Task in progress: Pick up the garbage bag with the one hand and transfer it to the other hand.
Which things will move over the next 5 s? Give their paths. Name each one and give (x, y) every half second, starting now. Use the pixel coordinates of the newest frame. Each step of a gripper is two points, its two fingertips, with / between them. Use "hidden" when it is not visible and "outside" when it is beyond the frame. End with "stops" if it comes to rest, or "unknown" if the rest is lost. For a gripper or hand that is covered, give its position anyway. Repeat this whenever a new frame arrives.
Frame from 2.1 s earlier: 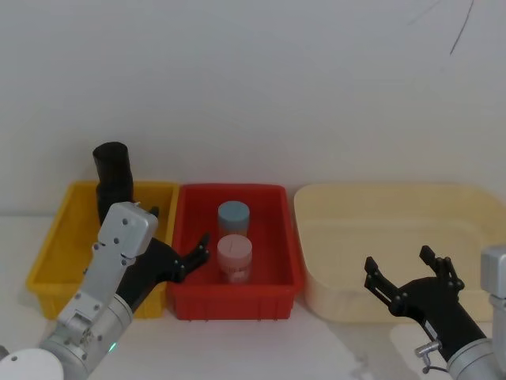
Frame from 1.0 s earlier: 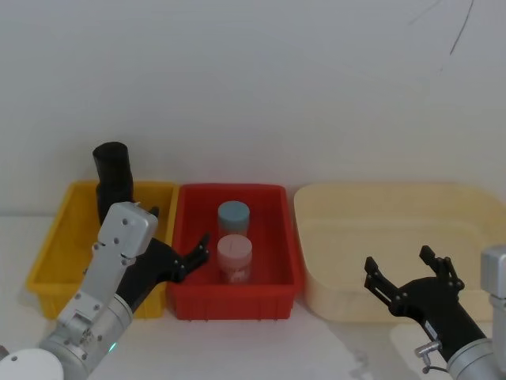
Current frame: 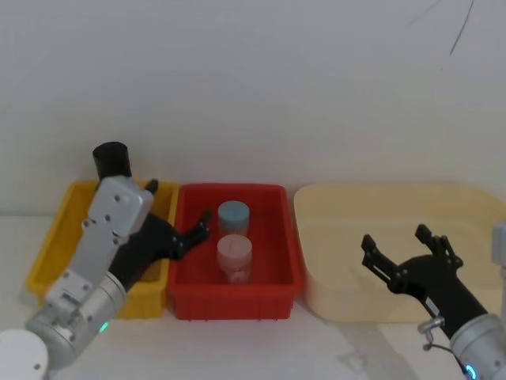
robot's left gripper: (158, 179)/(209, 210) (108, 151)/(164, 181) (66, 177)/(119, 200) (68, 188)/(115, 209) (85, 191)/(127, 212) (98, 194)/(136, 217) (101, 195)/(138, 218) (102, 195)/(139, 219) (102, 195)/(139, 219) (106, 197)/(136, 217) (112, 201)/(129, 212)
robot's right gripper: (365, 238)/(417, 226) (329, 200)/(377, 188) (280, 201)/(326, 187) (252, 213)/(297, 197) (239, 221)/(282, 203) (228, 231)/(271, 212) (213, 242)/(254, 222) (210, 246)/(249, 224) (213, 254)/(252, 231) (215, 257)/(248, 237) (219, 256)/(244, 240)

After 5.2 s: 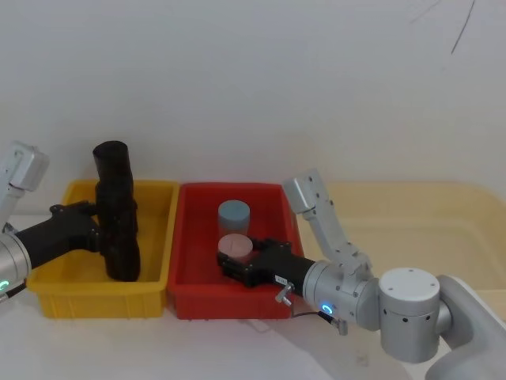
black garbage bag roll: (118, 230) (118, 230) (118, 230) (122, 221) (131, 196) (143, 170) (195, 130) (256, 116) (296, 116) (306, 117) (309, 117)
pink-lidded toothpick jar: (235, 258) (235, 258) (235, 258) (240, 249) (252, 227) (268, 203) (336, 165) (407, 166) (444, 226) (466, 244) (459, 241)
robot's left gripper: (113, 202)/(128, 212) (113, 202)/(127, 211) (113, 202)/(127, 211) (113, 202)/(127, 211) (115, 193)/(129, 202) (138, 138)/(152, 149) (191, 94)/(203, 107) (258, 83)/(267, 95) (296, 85)/(304, 96) (305, 85)/(313, 97) (308, 86)/(316, 98)
robot's right gripper: (219, 256)/(244, 241) (219, 257)/(244, 241) (219, 257)/(244, 241) (219, 257)/(244, 241) (221, 249)/(246, 234) (253, 191)/(280, 177) (323, 147)/(354, 136) (398, 151)/(431, 143) (439, 177)/(475, 172) (442, 189)/(492, 184) (417, 186)/(465, 177)

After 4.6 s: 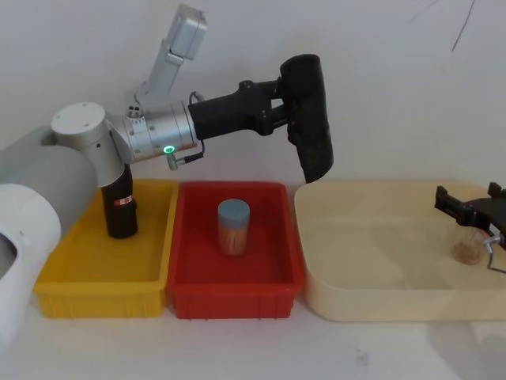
black garbage bag roll: (308, 117) (310, 117) (310, 118) (310, 118) (310, 118) (310, 118) (310, 118) (309, 118) (309, 118) (340, 154) (378, 199)
pink-lidded toothpick jar: (470, 244) (456, 240) hidden hidden hidden hidden hidden hidden hidden hidden hidden
robot's left gripper: (306, 85)/(314, 97) (308, 86)/(316, 97) (309, 86)/(317, 98) (309, 86)/(317, 98) (309, 86)/(317, 98) (309, 86)/(317, 98) (309, 86)/(317, 98) (309, 86)/(317, 98) (309, 84)/(319, 100) (304, 78)/(324, 107) (303, 76)/(324, 108)
robot's right gripper: (438, 189)/(489, 184) (410, 185)/(457, 175) (362, 180)/(406, 162) (306, 165)/(349, 139) (289, 150)/(334, 122) (284, 148)/(329, 122) (283, 143)/(323, 120) (289, 137)/(315, 123) (289, 137)/(314, 123) (308, 137)/(334, 124) (356, 141)/(390, 129)

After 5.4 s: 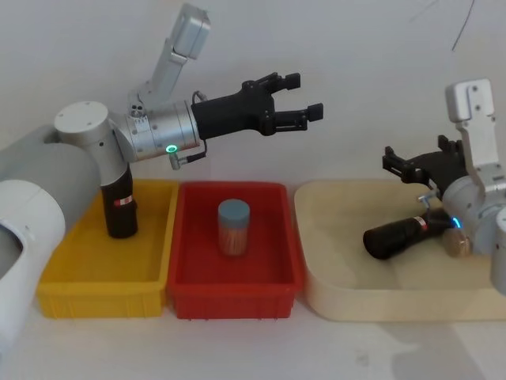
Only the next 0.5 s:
robot's right gripper: (389, 150)/(439, 138) (406, 153)/(456, 143)

